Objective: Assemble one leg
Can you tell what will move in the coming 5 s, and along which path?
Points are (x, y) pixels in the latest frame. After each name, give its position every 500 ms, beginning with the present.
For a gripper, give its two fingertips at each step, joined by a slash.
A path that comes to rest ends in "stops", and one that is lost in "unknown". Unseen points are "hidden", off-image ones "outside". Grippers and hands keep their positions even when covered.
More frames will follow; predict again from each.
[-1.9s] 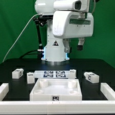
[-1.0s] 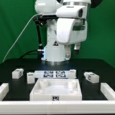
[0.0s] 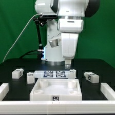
white square tabletop: (57, 91) (57, 91) (57, 91) (56, 92) (60, 92) (63, 93) (66, 93) (78, 94) (80, 94) stops
gripper: (67, 69)/(67, 64) (61, 82)/(61, 76) (62, 87)/(63, 80) (62, 85)/(63, 82) (62, 84)/(62, 83) (62, 84)/(62, 83) (70, 84)/(70, 84) (81, 85)/(81, 84) (81, 85)/(81, 84) (82, 88)/(80, 81) (82, 88)/(80, 81)

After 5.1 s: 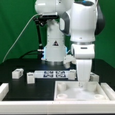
white table leg: (92, 77) (92, 77) (92, 77) (92, 77) (92, 77) (92, 77) (92, 77) (92, 77) (92, 77) (91, 74) (91, 64)
gripper: (82, 87)/(80, 80) (86, 74)/(87, 69) (83, 74)/(89, 69) (87, 73)/(100, 71) (86, 72)/(99, 70) (88, 74)/(101, 72) (87, 77)/(100, 75) (89, 81)/(101, 78) (92, 80)/(98, 79) (92, 80)/(98, 79) (90, 61)/(96, 60)

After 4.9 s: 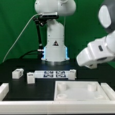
white table leg: (90, 63) (92, 66) (93, 69) (94, 71) (94, 71) (95, 70) (93, 71) (94, 72) (98, 76) (101, 80) (102, 82)
gripper: (91, 65)/(96, 64) (92, 61)/(98, 60) (92, 65)/(98, 64) (93, 66)/(99, 65) (92, 64)/(99, 64) (93, 63)/(100, 62) (88, 63)/(96, 63) (90, 63)/(98, 62) (95, 67)/(103, 67) (97, 71)/(105, 71) (98, 74)/(107, 73)

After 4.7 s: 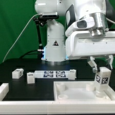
white square tabletop: (79, 94) (79, 94) (78, 94) (77, 93) stops
white table leg: (103, 81) (102, 83) (101, 84) (100, 84) (100, 84) (100, 84) (100, 84) (100, 84) (100, 84) (100, 84) (98, 84)
gripper: (99, 72)/(107, 71) (99, 76)/(107, 75) (94, 76)/(102, 75) (91, 76)/(105, 75) (89, 76)/(107, 75) (90, 71)/(108, 69) (93, 76)/(110, 73) (93, 77)/(111, 73) (87, 82)/(106, 79) (91, 81)/(107, 79) (95, 80)/(103, 79)

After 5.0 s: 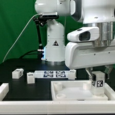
white square tabletop: (77, 93) (79, 93) (82, 93) (83, 93) (84, 93) (84, 93) (84, 93) (84, 93) (84, 93) (83, 94) (83, 94)
white table leg: (98, 84) (100, 84) (103, 84) (104, 85) (105, 85) (105, 85) (105, 85) (105, 85) (105, 85) (105, 85) (104, 86)
gripper: (95, 80)/(103, 79) (98, 80)/(107, 79) (98, 79)/(108, 81) (99, 79)/(106, 81) (95, 78)/(114, 82) (95, 79)/outside (97, 82)/outside (102, 82)/(110, 80) (101, 82)/(110, 81) (99, 82)/(109, 82) (103, 81)/(110, 83)

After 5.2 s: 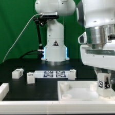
gripper: (103, 81)/(109, 83) (98, 80)/outside (95, 82)/outside (94, 84)/(114, 82) (100, 83)/(109, 83) (99, 83)/(109, 83) (102, 83)/(109, 84) (103, 83)/(107, 84) (100, 82)/(109, 84) (98, 82)/outside (94, 82)/outside

